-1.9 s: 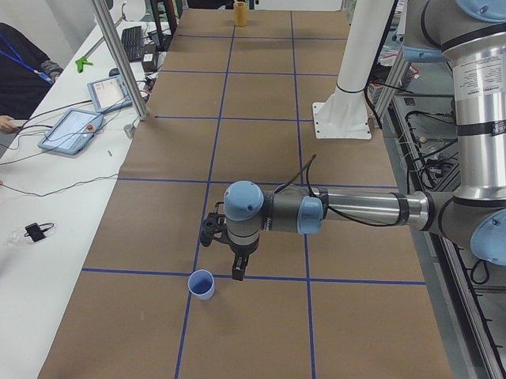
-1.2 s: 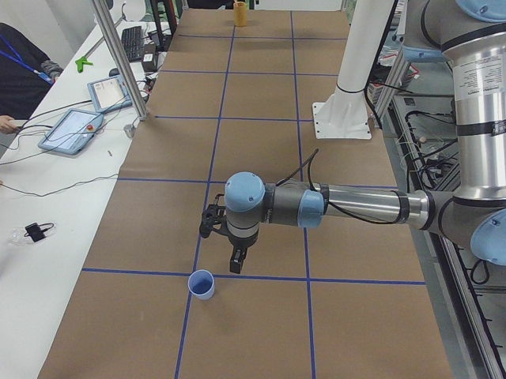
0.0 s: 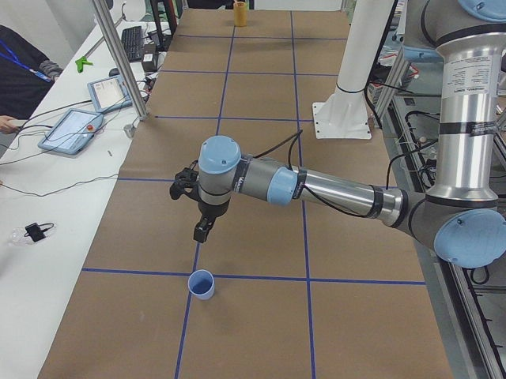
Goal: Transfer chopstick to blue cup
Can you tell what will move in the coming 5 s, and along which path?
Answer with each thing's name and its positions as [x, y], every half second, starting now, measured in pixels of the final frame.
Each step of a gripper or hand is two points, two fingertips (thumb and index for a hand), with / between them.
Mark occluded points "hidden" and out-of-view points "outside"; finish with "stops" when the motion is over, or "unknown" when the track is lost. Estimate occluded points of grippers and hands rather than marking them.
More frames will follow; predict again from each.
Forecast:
left gripper: [198, 242]/[202, 235] [191, 252]/[196, 245] [184, 263]/[189, 255] [182, 282]/[187, 274] [181, 303]/[185, 294] [180, 325]/[184, 314] [181, 321]/[186, 310] [187, 312]/[191, 302] [188, 285]/[191, 276] [188, 255]/[191, 248] [191, 223]/[193, 217]

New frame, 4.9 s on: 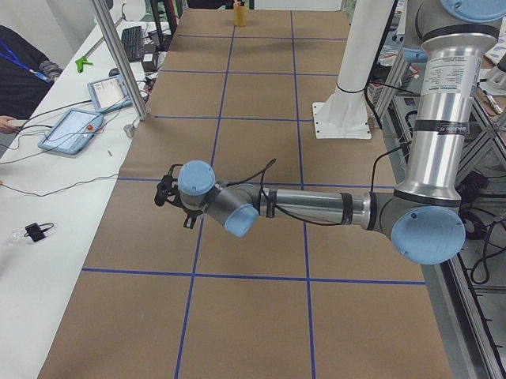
blue cup: hidden hidden [242, 99] [245, 101] [250, 106] stops
left gripper: [188, 228]/[191, 223] [211, 178]/[213, 173] [234, 128]/[235, 123] [247, 106]/[248, 102] [252, 110]/[253, 105] [252, 111]/[253, 106] [251, 113]/[252, 107] [247, 106]/[248, 101] [241, 100]/[243, 95] [219, 135]/[219, 130] [198, 170]/[195, 165]
human hand: [15, 118]/[21, 128] outside outside outside outside outside outside outside outside outside [4, 126]/[9, 133]

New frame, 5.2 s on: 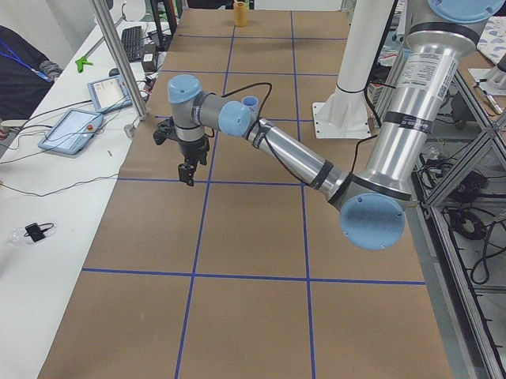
left gripper: [188, 186]/[184, 181] [183, 224]/[178, 220] [185, 251]/[181, 247] [192, 272]/[189, 267] [195, 278]/[193, 272] [197, 277]/[195, 272] [199, 277]/[198, 272] [203, 278]/[201, 272] stops

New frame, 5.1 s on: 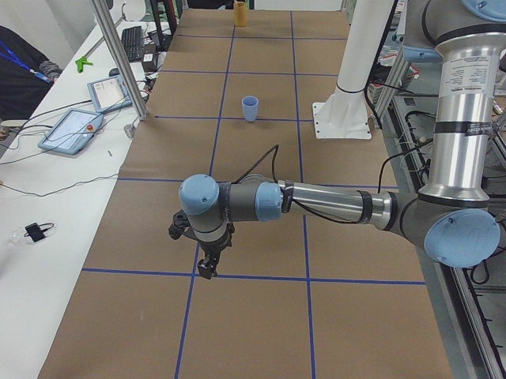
left gripper: [206, 279]/[205, 273] [206, 279]/[205, 273] [207, 280]/[206, 274] [208, 281]/[207, 274] [209, 281]/[208, 275] [209, 282]/[208, 276] [209, 282]/[209, 276] [210, 283]/[210, 277] [212, 284]/[212, 278] [214, 285]/[214, 279] [216, 287]/[216, 281]

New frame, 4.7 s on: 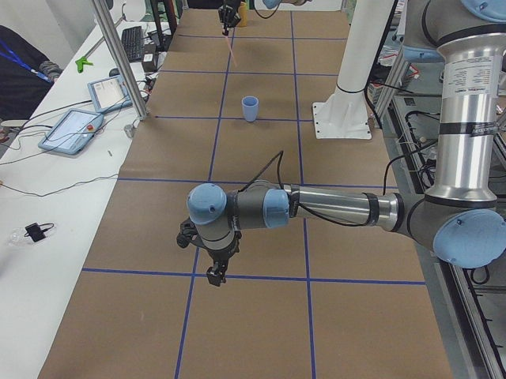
pink chopstick: [231, 51] [235, 63] [240, 75] [241, 85] [239, 91] [240, 95] [242, 99] stops
left gripper: [215, 286]/[214, 280] [217, 288]/[216, 281] [218, 290]/[218, 283] [220, 292]/[220, 285] [223, 294]/[223, 286] [224, 294]/[224, 287] [224, 294]/[225, 287] [225, 295]/[226, 288] stops
right gripper: [225, 36]/[226, 33] [228, 50]/[229, 48] [230, 65]/[231, 63] [230, 75]/[231, 72] [228, 80]/[230, 78] [232, 86]/[231, 82] [237, 91]/[234, 86] [238, 90]/[232, 83] [232, 77]/[226, 69] [226, 65]/[220, 55] [221, 38]/[218, 30]

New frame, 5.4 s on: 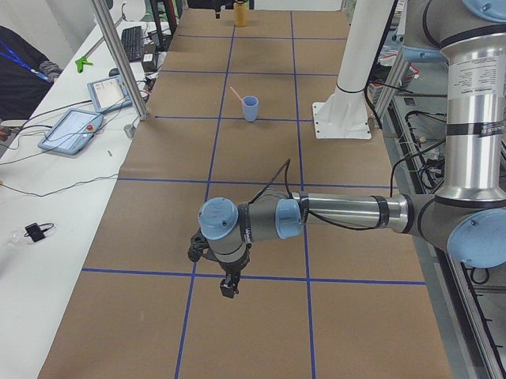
left gripper: [228, 298]/[229, 291] [230, 296]/[231, 289] [227, 288]/[228, 281] stops
right gripper: [218, 18]/[217, 12] outside [260, 10]/[260, 6] stops
human hand: [5, 127]/[10, 133] [5, 127]/[10, 133] [5, 127]/[10, 133] [5, 127]/[10, 133] [5, 127]/[10, 133] [5, 127]/[10, 133] [5, 127]/[10, 133] [5, 127]/[10, 133] [9, 125]/[15, 128] [13, 123]/[20, 122] [17, 121]/[25, 118]

